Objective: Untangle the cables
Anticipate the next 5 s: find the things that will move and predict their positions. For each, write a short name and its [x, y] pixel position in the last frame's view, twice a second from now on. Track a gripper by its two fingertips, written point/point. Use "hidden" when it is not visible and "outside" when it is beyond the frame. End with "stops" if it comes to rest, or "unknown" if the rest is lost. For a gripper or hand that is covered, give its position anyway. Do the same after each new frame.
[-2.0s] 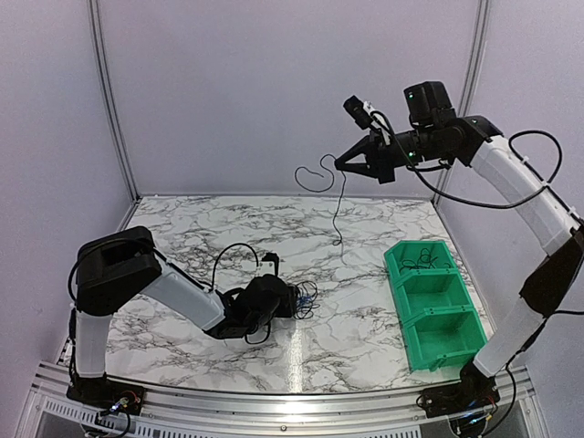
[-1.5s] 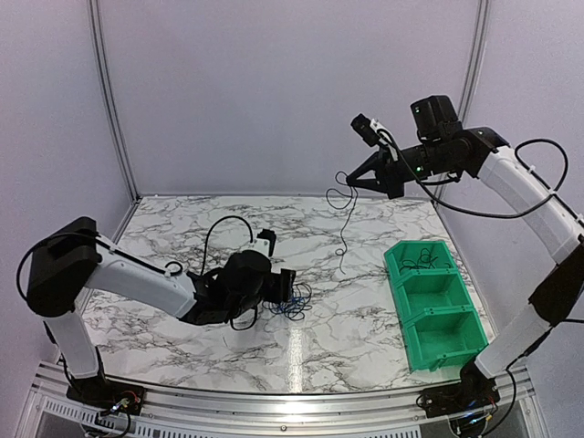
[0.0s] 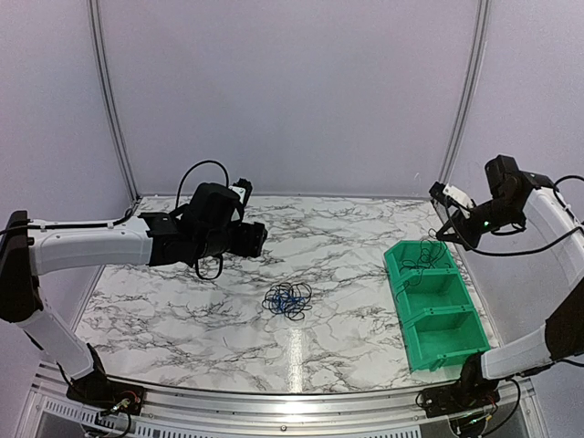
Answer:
short black cable: [420, 260] [433, 272] [441, 280] [440, 294] [438, 299] [441, 294] stops
robot's left gripper: [236, 228]/[266, 235] [235, 229]/[265, 235] [235, 229]/[265, 236] [235, 229]/[265, 236] [235, 229]/[265, 236] [239, 232]/[267, 240] [254, 248]/[284, 259] [249, 283]/[278, 289] [256, 284]/[286, 288] [263, 286]/[292, 289] [276, 289]/[299, 291]
robot's right gripper: [438, 237]/[438, 237] [451, 246]/[451, 246] [455, 254]/[455, 254] [446, 283]/[446, 283] [440, 288]/[443, 280] [417, 264]/[421, 255] [348, 261]/[350, 257] [312, 281]/[315, 276] [305, 287]/[307, 284] [305, 292]/[305, 292] [304, 293]/[304, 293]

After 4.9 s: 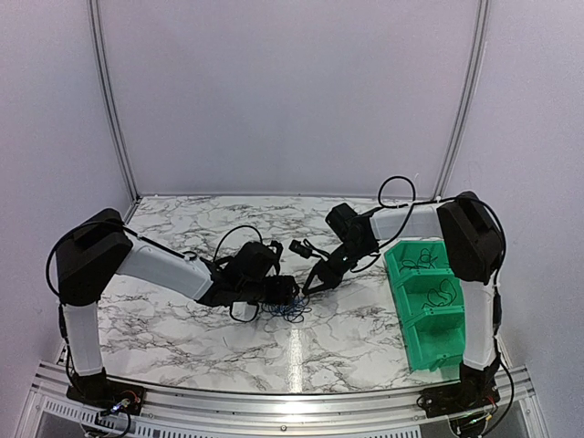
long black cable: [291, 302] [292, 301] [298, 283] [319, 248] [322, 235] [321, 240] [328, 239] [375, 194] [392, 184] [380, 222] [373, 251]
blue cable: [288, 306] [289, 305] [293, 304] [299, 302] [296, 302] [300, 304] [304, 307] [307, 316] [308, 309] [327, 312] [339, 316]
black and blue cable tangle: [287, 308] [288, 307] [290, 307] [296, 307] [293, 308] [295, 309] [300, 311] [303, 319] [305, 314] [322, 315] [333, 319]
robot's left gripper: [276, 289]/[298, 291] [275, 284]/[298, 285] [276, 282]/[295, 283] [277, 282]/[294, 282] [263, 281]/[283, 285] [265, 277]/[286, 291] [309, 283]/[326, 299] [320, 302]/[326, 308] [311, 299]/[317, 304] [303, 285]/[309, 290] [321, 280]/[339, 295]
robot's right gripper: [304, 293]/[304, 293] [306, 290]/[306, 290] [311, 255]/[311, 255] [347, 185]/[347, 185] [356, 170]/[356, 170] [341, 187]/[341, 187] [338, 189]/[338, 189] [387, 107]/[387, 107] [451, 90]/[451, 90] [441, 127]/[441, 127] [400, 172]/[400, 172]

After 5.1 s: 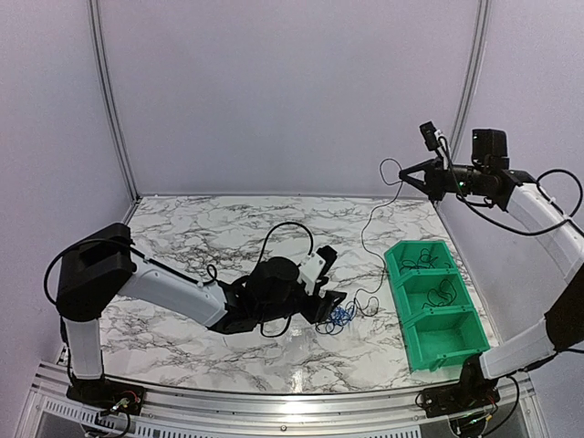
long black cable: [372, 254] [367, 293] [364, 305] [361, 308] [342, 293] [339, 281] [346, 252] [363, 204] [406, 150] [363, 176] [407, 193]
blue cable: [339, 316] [341, 318] [345, 318] [340, 317] [323, 318] [324, 316] [325, 316] [324, 317] [321, 319] [316, 320] [312, 321]
black and blue cable tangle: [333, 319] [335, 322] [336, 322] [332, 322] [319, 323] [320, 322] [320, 320] [320, 321] [318, 322] [312, 325] [310, 324]
robot's left gripper: [327, 281]/[344, 296] [337, 307]/[348, 316] [334, 310]/[343, 317] [326, 313]/[335, 320] [297, 299]/[314, 312] [319, 295]/[334, 304] [324, 301]/[333, 306] [321, 304]/[330, 308] [316, 306]/[326, 310] [308, 284]/[325, 294] [289, 267]/[309, 282]
robot's right gripper: [400, 175]/[400, 175] [384, 247]/[386, 244] [365, 301]/[369, 286] [371, 308]/[372, 302] [346, 277]/[346, 277] [335, 268]/[335, 268] [343, 188]/[343, 188] [372, 127]/[372, 126] [410, 69]/[410, 69] [407, 99]/[407, 98] [416, 129]/[416, 129]

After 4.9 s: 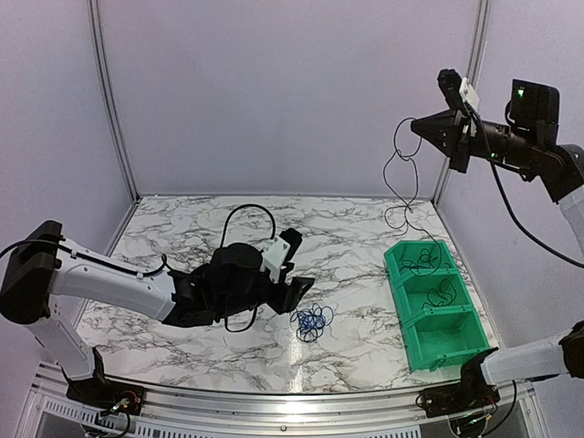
long black cable: [407, 190] [410, 215] [441, 255] [447, 234] [444, 260] [442, 264] [451, 261] [445, 278] [433, 292] [429, 296] [429, 297]
robot's left gripper: [293, 267]/[313, 281] [283, 231]/[309, 247] [274, 249]/[299, 265] [274, 249]/[298, 265] [273, 247]/[298, 264] [274, 250]/[298, 267] [274, 252]/[299, 270] [274, 253]/[299, 271] [274, 255]/[298, 273] [275, 256]/[300, 275] [288, 272]/[312, 291]
robot's right gripper: [413, 125]/[413, 125] [442, 156]/[443, 155] [459, 203]/[459, 202] [474, 185]/[474, 185] [472, 191]/[472, 190] [470, 210]/[470, 210] [479, 202]/[479, 202] [457, 254]/[457, 253] [435, 285]/[436, 284] [430, 286]/[438, 276] [410, 263]/[417, 253]

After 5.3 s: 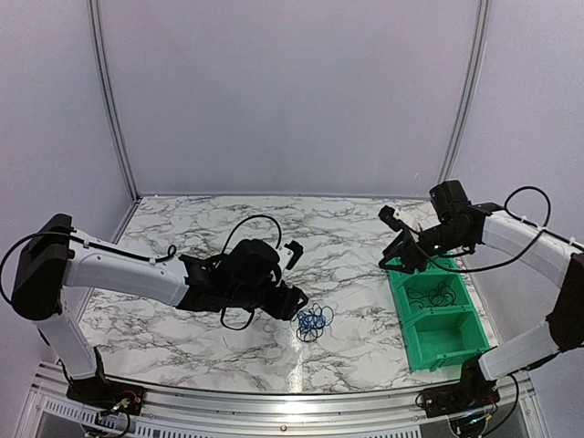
blue cable: [312, 321] [312, 321] [312, 321] [313, 320] [317, 317] [320, 314] [325, 309] [326, 293] [322, 250] [331, 208] [351, 164]
black and blue cable tangle: [310, 324] [310, 324] [310, 324] [309, 325] [312, 323] [316, 320] [319, 316] [315, 312] [299, 311] [294, 310] [289, 307]
robot's left gripper: [286, 290]/[307, 301] [283, 293]/[308, 301] [277, 300]/[301, 306] [293, 301]/[316, 308] [301, 301]/[322, 308] [298, 298]/[319, 306] [313, 294]/[333, 298] [304, 298]/[324, 301] [291, 299]/[304, 300] [286, 300]/[299, 302] [280, 302]/[294, 303]
robot's right gripper: [380, 265]/[385, 255] [340, 311]/[342, 303] [329, 320]/[330, 313] [326, 313]/[326, 313] [328, 312]/[328, 312] [334, 304]/[334, 304] [337, 302]/[337, 302] [336, 295]/[336, 295] [348, 196]/[348, 195] [369, 125]/[369, 125] [402, 64]/[402, 64]

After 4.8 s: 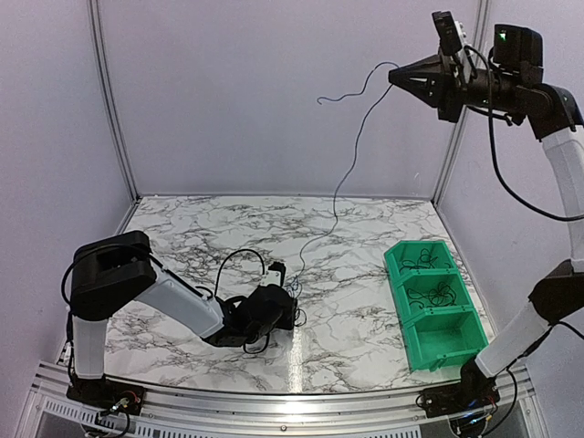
blue cable: [340, 178] [374, 135] [364, 187] [370, 224] [399, 244] [431, 255] [455, 262] [447, 306] [438, 322] [438, 314] [442, 310]
black and blue cable tangle: [292, 306] [284, 311] [279, 310] stops
robot's left gripper: [281, 301]/[295, 303] [273, 303]/[287, 305] [264, 289]/[288, 296] [274, 228]/[301, 237] [253, 229]/[278, 240] [252, 230]/[277, 242] [250, 232]/[275, 245] [250, 233]/[274, 246] stops
robot's right gripper: [391, 77]/[391, 77] [407, 61]/[407, 60] [393, 118]/[393, 118] [395, 176]/[395, 175] [424, 197]/[424, 197] [471, 200]/[471, 200] [495, 209]/[496, 208] [479, 269]/[479, 269] [458, 313]/[458, 313] [467, 278]/[467, 277] [477, 291]/[477, 290]

